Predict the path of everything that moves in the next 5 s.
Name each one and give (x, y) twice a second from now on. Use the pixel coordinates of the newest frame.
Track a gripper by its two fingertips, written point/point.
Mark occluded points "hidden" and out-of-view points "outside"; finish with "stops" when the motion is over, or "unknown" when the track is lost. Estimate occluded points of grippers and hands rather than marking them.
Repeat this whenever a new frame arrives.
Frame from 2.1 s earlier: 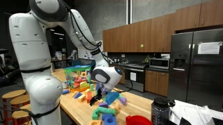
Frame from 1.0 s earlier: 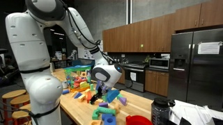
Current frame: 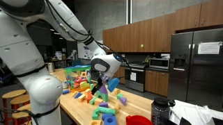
gripper: (99, 88)/(93, 94) (98, 87)/(92, 93) (100, 87)/(94, 93) (92, 95)/(88, 101) (90, 96)/(87, 102) (94, 92)/(89, 98) (100, 90)/(94, 96) (104, 90)/(99, 97) (105, 92)/(102, 98) (105, 94)/(101, 100) (105, 97)/(100, 102)

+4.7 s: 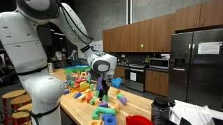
gripper: (105, 95)/(101, 101) (105, 98)/(99, 103) (106, 99)/(100, 104) (109, 99)/(104, 104) (110, 104)/(104, 109) (109, 105)/(103, 110) (109, 105)/(103, 110) (109, 105)/(103, 110) (108, 105)/(102, 110) (105, 105)/(100, 111) (107, 103)/(102, 109)

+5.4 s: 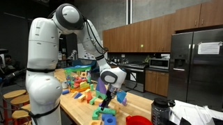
gripper: (107, 104)/(102, 110) (107, 108)/(102, 114) (111, 106)/(105, 111) (110, 106)/(105, 111) (111, 107)/(106, 112) (111, 105)/(106, 110) (112, 105)/(107, 110) (114, 107)/(109, 113) (111, 107)/(106, 113) (108, 103)/(103, 109) (109, 104)/(103, 110)

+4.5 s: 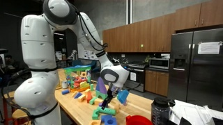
gripper: (108, 103)/(103, 109) (109, 104)/(103, 110) (109, 106)/(103, 113) (110, 107)/(103, 113) (111, 107)/(104, 114) (111, 107)/(105, 114) (109, 109)/(103, 115) (111, 107)/(106, 113) (111, 108)/(109, 111) stops

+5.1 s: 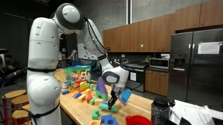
long green cylinder block: (108, 108) (109, 101) (103, 105) (101, 106) (99, 108) (99, 110) (99, 109) (101, 108) (103, 104) (105, 100) (106, 98)
gripper: (112, 107)/(109, 109) (112, 100)/(111, 103) (107, 105)/(104, 107) (102, 108)/(100, 110) (103, 108)/(100, 110) (102, 110)/(98, 112) (103, 109)/(99, 111) (105, 109)/(101, 111) (107, 104)/(103, 106) (108, 100)/(104, 102) (108, 100)/(104, 101)

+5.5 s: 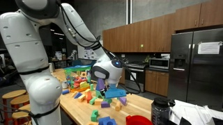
long green cylinder block: (107, 97) (109, 96) (111, 95) (113, 95) (113, 95) (114, 95) (120, 94) (125, 93) (129, 94) (127, 97) (123, 102)
gripper: (109, 97)/(105, 98) (113, 96)/(109, 96) (116, 94)/(111, 94) (116, 94)/(111, 94) (116, 94)/(111, 94) (116, 94)/(111, 94) (121, 91)/(117, 90) (127, 93)/(123, 92) (132, 95)/(127, 95) (129, 99)/(124, 99) (124, 103)/(119, 103)

